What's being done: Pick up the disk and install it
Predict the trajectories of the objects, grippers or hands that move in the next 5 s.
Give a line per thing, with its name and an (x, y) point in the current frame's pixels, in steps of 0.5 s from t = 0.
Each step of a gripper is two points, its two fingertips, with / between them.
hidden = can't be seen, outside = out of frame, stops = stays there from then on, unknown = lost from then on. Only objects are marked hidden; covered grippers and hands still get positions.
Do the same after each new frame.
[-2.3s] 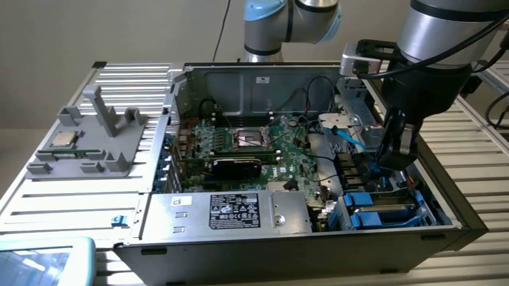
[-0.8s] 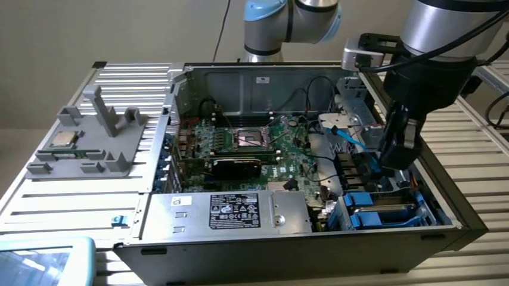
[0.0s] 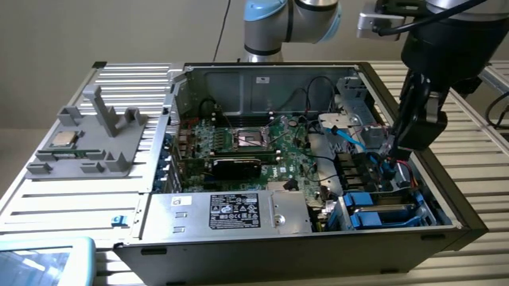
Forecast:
gripper: (405, 135)/(405, 156) (411, 129)/(412, 150) (411, 128)/(412, 150) (411, 128)/(412, 150) (412, 129)/(413, 151) (416, 135)/(416, 157) (416, 136)/(417, 160) (414, 135)/(418, 159) (412, 134)/(419, 159) (409, 134)/(420, 158) (405, 135)/(417, 160)

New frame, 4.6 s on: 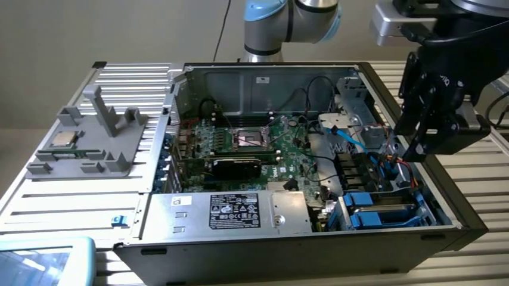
gripper: (409, 134)/(420, 158) (404, 136)/(416, 161) (406, 143)/(419, 169) (406, 145)/(419, 172) (408, 148)/(421, 176) (411, 155)/(425, 184) (414, 160)/(428, 190) (415, 158)/(431, 188) (414, 158)/(432, 188) (415, 157)/(433, 187) (416, 156)/(435, 186)

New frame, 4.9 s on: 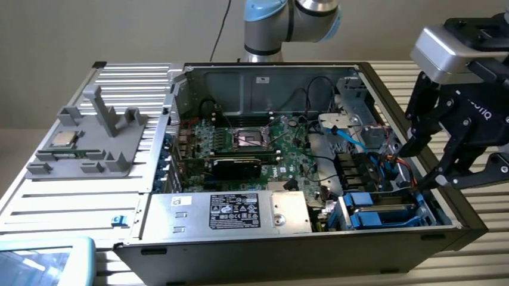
gripper: (415, 156)/(435, 186) (417, 156)/(438, 186) (420, 155)/(442, 184) (421, 155)/(443, 184) (424, 154)/(447, 183) (423, 155)/(446, 184) (420, 160)/(444, 189) (420, 164)/(443, 193) (418, 169)/(441, 198) (416, 173)/(438, 202) (414, 176)/(436, 205)

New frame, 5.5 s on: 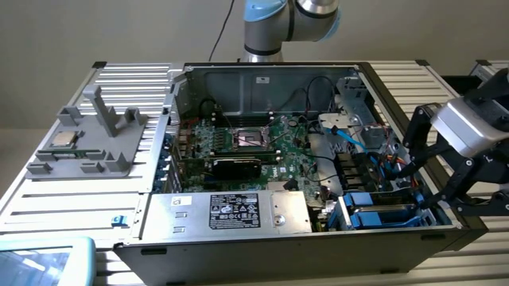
gripper: (412, 177)/(434, 206) (411, 177)/(432, 206) (412, 182)/(433, 211) (408, 181)/(429, 211) (407, 181)/(428, 211) (404, 180)/(425, 209) (403, 180)/(424, 209) (400, 181)/(420, 210) (397, 179)/(417, 207) (396, 178)/(416, 206) (397, 175)/(417, 203)

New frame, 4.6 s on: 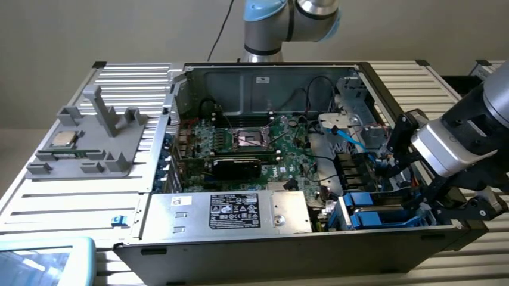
gripper: (396, 178)/(416, 205) (398, 176)/(417, 204) (398, 178)/(418, 206) (402, 180)/(422, 209) (402, 181)/(422, 209) (405, 184)/(420, 206) (407, 183)/(422, 205) (404, 183)/(419, 205) stops

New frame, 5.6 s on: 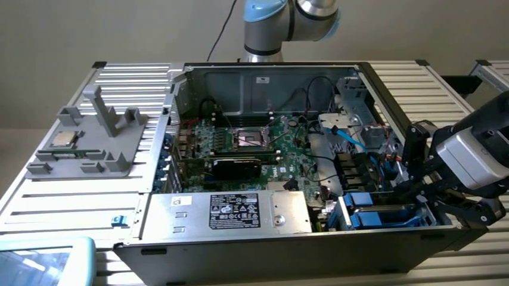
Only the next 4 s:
gripper: (408, 192)/(411, 196) (408, 191)/(412, 195) (412, 187)/(415, 191) (415, 185)/(418, 189) (415, 188)/(419, 192) (413, 190)/(417, 195) (413, 190)/(417, 194) (414, 188)/(419, 192) (414, 186)/(418, 190)

